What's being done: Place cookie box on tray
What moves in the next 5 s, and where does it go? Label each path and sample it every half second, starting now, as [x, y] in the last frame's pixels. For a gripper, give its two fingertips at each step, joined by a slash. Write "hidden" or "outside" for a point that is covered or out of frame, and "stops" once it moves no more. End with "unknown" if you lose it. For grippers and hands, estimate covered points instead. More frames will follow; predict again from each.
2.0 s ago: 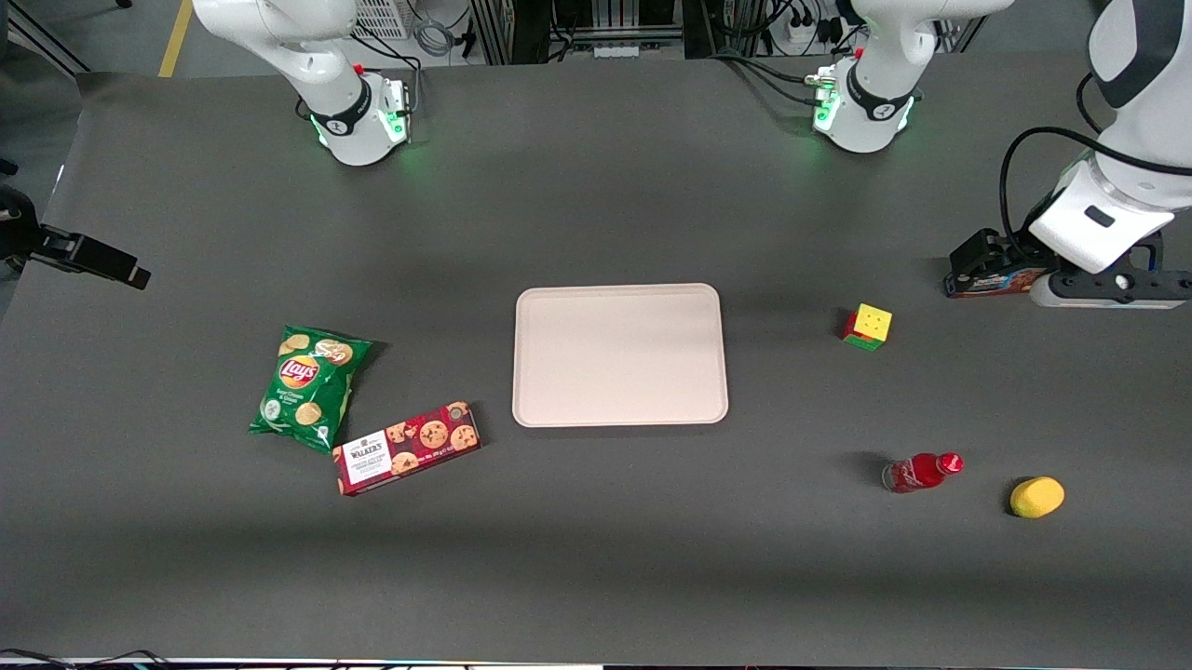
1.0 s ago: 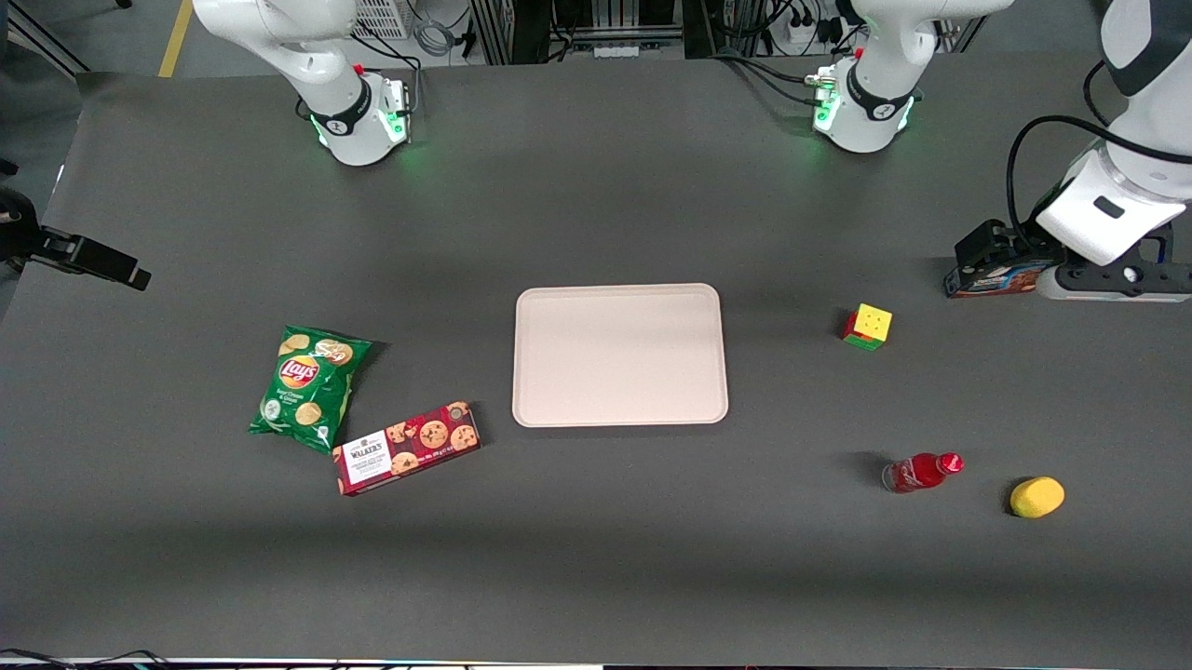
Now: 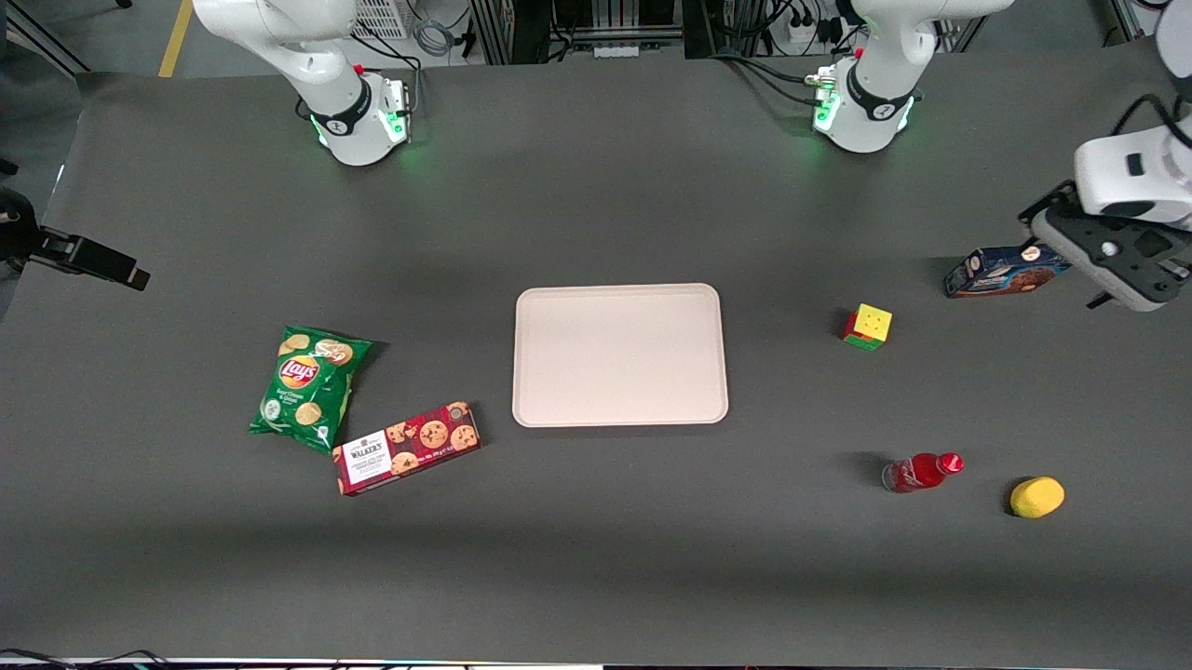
right gripper: [1022, 246]/[1090, 305] [1084, 233]/[1119, 303] [1078, 192]/[1101, 259] [1076, 194]/[1099, 252] [1062, 210]/[1086, 262] [1042, 232]/[1065, 281] [1028, 242]/[1046, 285] [1019, 240]/[1035, 282] [1014, 243]/[1029, 282] [1009, 247]/[1024, 286] [1012, 255]/[1020, 276]

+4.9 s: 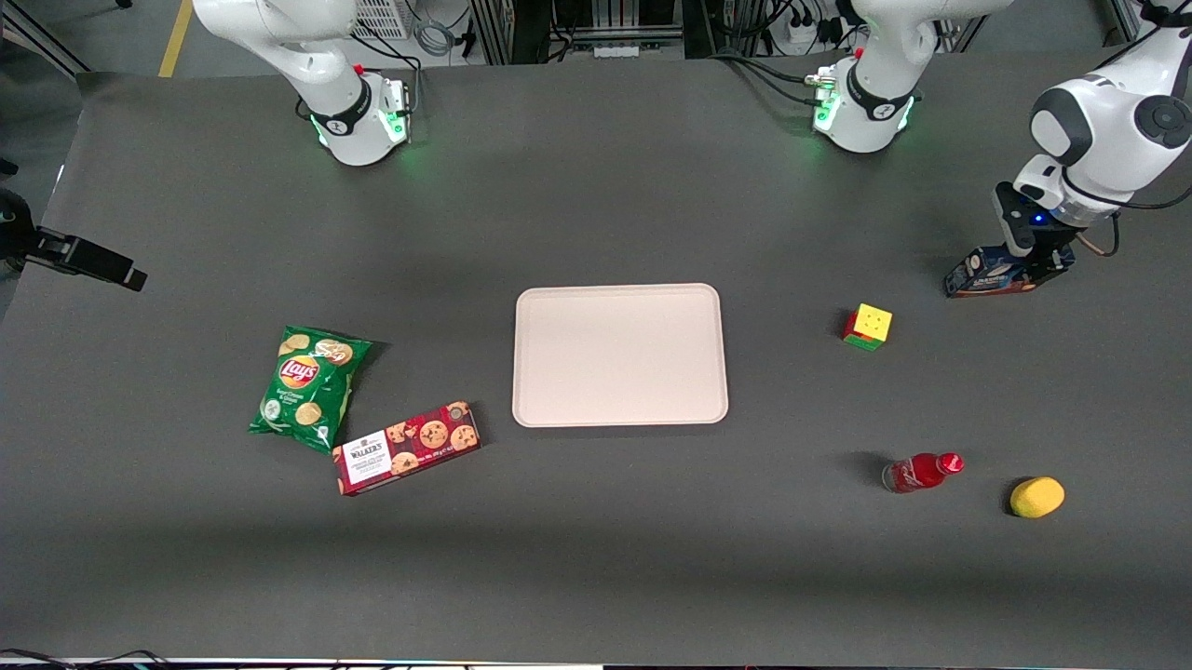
dark blue cookie box: [1008, 270] [1013, 274] [1041, 290] [1082, 280] [1023, 281] [899, 281] [783, 277] [720, 305] [710, 338] [705, 343] [703, 346]
right gripper: [1011, 255]/[1019, 275] [1017, 259]/[1024, 279] [1050, 275]/[1059, 296] [1098, 263]/[1107, 284] [1035, 264]/[1047, 281] [900, 264]/[918, 275] [776, 264]/[799, 270] [709, 298]/[733, 301] [699, 335]/[723, 337] [694, 341]/[718, 341] [692, 344]/[716, 344]

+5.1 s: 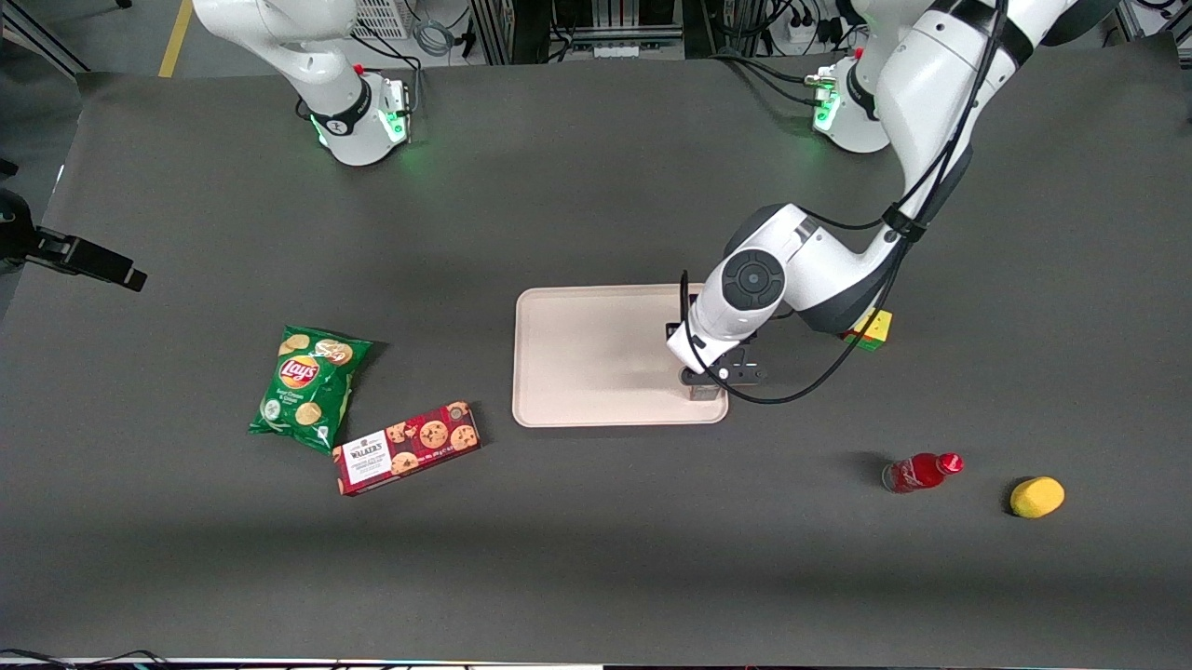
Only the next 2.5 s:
right gripper: [691, 344]/[715, 344] [663, 342]/[737, 342] [736, 308]/[811, 310] [887, 232]/[967, 240] [1035, 214]/[1135, 224] [982, 264]/[1064, 268]

